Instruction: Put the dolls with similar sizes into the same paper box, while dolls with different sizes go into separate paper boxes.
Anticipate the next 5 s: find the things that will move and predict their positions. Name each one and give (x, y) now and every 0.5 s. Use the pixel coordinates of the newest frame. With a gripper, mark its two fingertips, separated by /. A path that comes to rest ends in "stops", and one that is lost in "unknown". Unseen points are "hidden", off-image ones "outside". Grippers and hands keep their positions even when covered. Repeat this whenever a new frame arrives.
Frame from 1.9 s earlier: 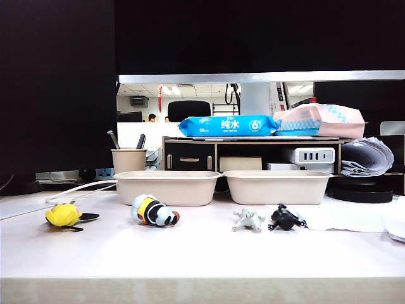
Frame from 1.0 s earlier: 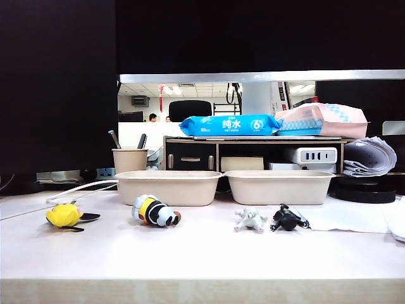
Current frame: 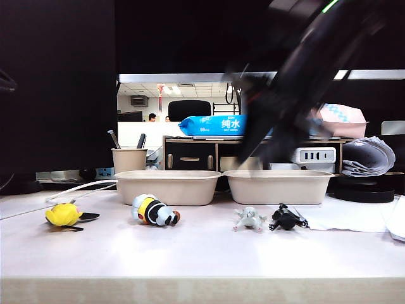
small grey doll: (249, 219) (249, 219) (249, 219) (245, 212) (242, 182) (271, 151) hidden hidden hidden hidden hidden
left gripper: (16, 85)/(13, 89) (20, 86)/(17, 91) (27, 85)/(24, 90) (30, 85)/(27, 90) (30, 85)/(27, 90) stops
right gripper: (239, 163)/(263, 165) (240, 195)/(268, 199) (238, 213)/(266, 217) (234, 211)/(258, 211) (233, 177)/(250, 176) (264, 152)/(278, 151) (272, 165)/(289, 165) (276, 184)/(296, 183) (275, 202)/(296, 201) (272, 212)/(293, 211) (269, 213)/(290, 210)

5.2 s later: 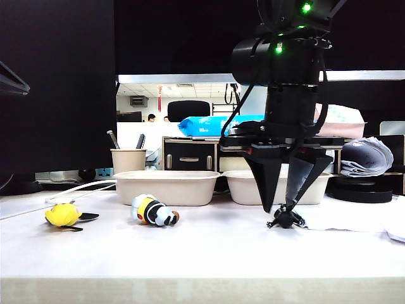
small black doll: (285, 217) (302, 215) (302, 215) (303, 215) (308, 215) (309, 215) (306, 208) (294, 159) (286, 161) hidden hidden
left gripper: (29, 87)/(27, 93) (29, 87)/(27, 93) (29, 88)/(27, 94) (29, 89)/(27, 95) (29, 89)/(27, 95) (29, 89)/(27, 95) (29, 89)/(27, 95) (29, 89)/(27, 95) (34, 93)/(30, 101) (55, 126)/(36, 142) (53, 157)/(7, 183)
right gripper: (268, 213)/(289, 210) (290, 216)/(318, 209) (285, 210)/(313, 204) (288, 209)/(314, 203) (290, 217)/(312, 211) (290, 220)/(310, 214) (288, 213)/(307, 207) (280, 160)/(295, 157) (263, 143)/(288, 143) (199, 135)/(226, 150) (150, 158)/(193, 170)

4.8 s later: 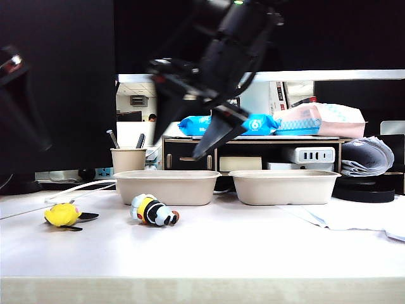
yellow doll with black ears: (67, 216) (67, 216) (70, 216) (79, 215) (84, 214) (84, 215) (78, 215) (78, 215) (80, 215) (99, 181) (117, 145)
panda doll in bee costume: (154, 211) (154, 211) (154, 211) (155, 211) (156, 212) (156, 212) (156, 212) (158, 212) (169, 209) (181, 174) (193, 138)
left gripper: (49, 148)/(3, 171) (64, 178)/(15, 211) (98, 193)/(50, 225) (112, 197)/(68, 222) (116, 199)/(75, 220) (100, 209)/(63, 221) (89, 219)/(56, 221) (93, 222)/(64, 219) (95, 222)/(66, 218) (112, 186)/(87, 183) (128, 149)/(109, 147)
right gripper: (154, 144)/(196, 158) (140, 190)/(186, 197) (132, 204)/(178, 206) (136, 217)/(174, 212) (139, 221)/(172, 214) (140, 221)/(173, 214) (141, 222)/(174, 214) (143, 222)/(175, 214) (156, 216)/(184, 210) (169, 178)/(193, 175) (182, 139)/(201, 140)

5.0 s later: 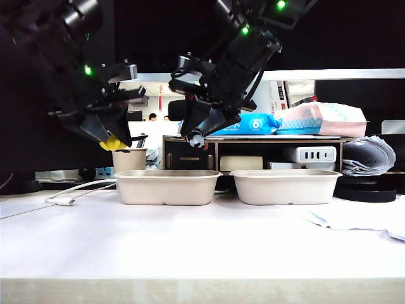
yellow doll with black ears: (119, 142) (140, 167) hidden hidden hidden hidden hidden hidden hidden hidden hidden
panda doll in bee costume: (194, 136) (192, 166) hidden hidden hidden hidden hidden hidden hidden hidden hidden
left gripper: (130, 146)/(111, 144) (153, 152)/(125, 156) (146, 125)/(114, 129) (116, 56)/(95, 60) outside outside outside outside outside outside outside
right gripper: (183, 136)/(202, 137) (185, 145)/(205, 147) (194, 120)/(216, 117) (226, 59)/(244, 59) (295, 0)/(300, 1) (301, 6)/(305, 11) stops

